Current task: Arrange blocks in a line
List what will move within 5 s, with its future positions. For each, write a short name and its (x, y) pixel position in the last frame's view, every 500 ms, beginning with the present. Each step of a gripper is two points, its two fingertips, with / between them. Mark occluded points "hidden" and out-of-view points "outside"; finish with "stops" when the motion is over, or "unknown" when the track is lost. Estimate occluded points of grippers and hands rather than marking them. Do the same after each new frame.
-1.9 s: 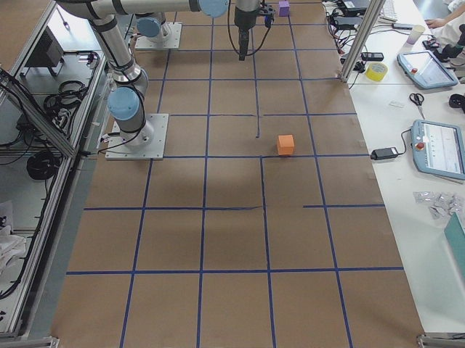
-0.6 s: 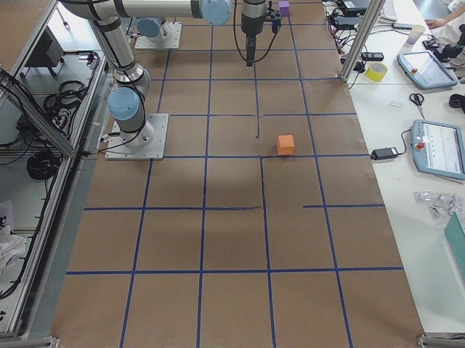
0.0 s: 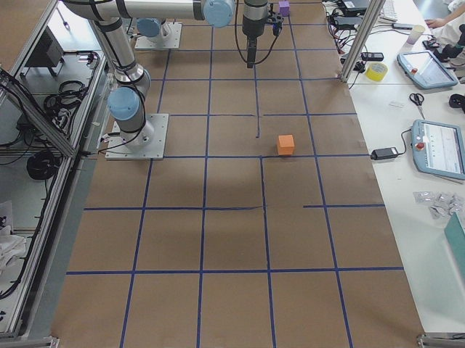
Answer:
orange block: (286, 145) (286, 145) (286, 145) (286, 145) (286, 145) (286, 145) (286, 145) (286, 145) (286, 141) (286, 138) (282, 110)
robot's right gripper: (251, 53)/(250, 68) (252, 55)/(251, 70) (261, 68)/(262, 84) (276, 95)/(281, 112) (287, 117)/(295, 133) (291, 129)/(296, 144) (289, 134)/(292, 150) (286, 139)/(289, 154) (285, 142)/(288, 154) (285, 137)/(287, 147) (284, 98)/(285, 107)

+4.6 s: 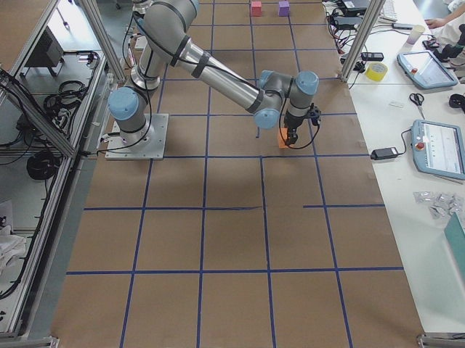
orange block: (286, 138) (282, 107) (278, 76) (275, 69) (272, 69) stops
robot's left gripper: outside outside outside outside outside outside outside outside outside outside/(261, 9) (268, 23)/(271, 32)
robot's right gripper: (285, 134)/(287, 145) (284, 93)/(284, 102) (278, 70)/(278, 78) (275, 65)/(275, 73) (273, 66)/(273, 74) (271, 66)/(271, 74) (272, 58)/(272, 70) (276, 49)/(277, 62) (274, 47)/(276, 61) (258, 44)/(263, 57) (249, 50)/(253, 64)

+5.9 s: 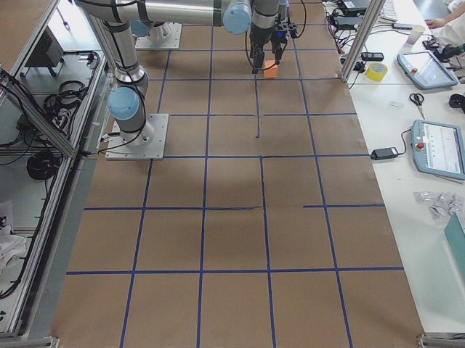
orange block: (270, 69) (270, 69) (270, 69) (270, 69) (270, 69) (273, 63) (275, 57) (277, 35) (275, 17) (272, 6) hidden
robot's left gripper: (275, 53)/(278, 63) (272, 59)/(275, 69) (269, 61)/(271, 72) (269, 62)/(271, 73) (269, 66)/(271, 73) (271, 62)/(272, 68) (273, 53)/(275, 59) (275, 33)/(276, 39) (272, 14)/(273, 20) outside/(270, 5) outside

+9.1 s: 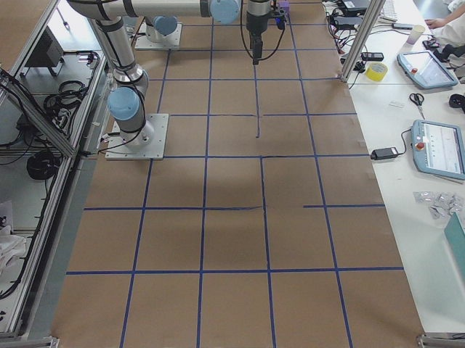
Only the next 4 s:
robot's left gripper: (268, 8)/(268, 13) (267, 8)/(268, 12) (268, 5)/(269, 10) outside outside outside outside outside outside

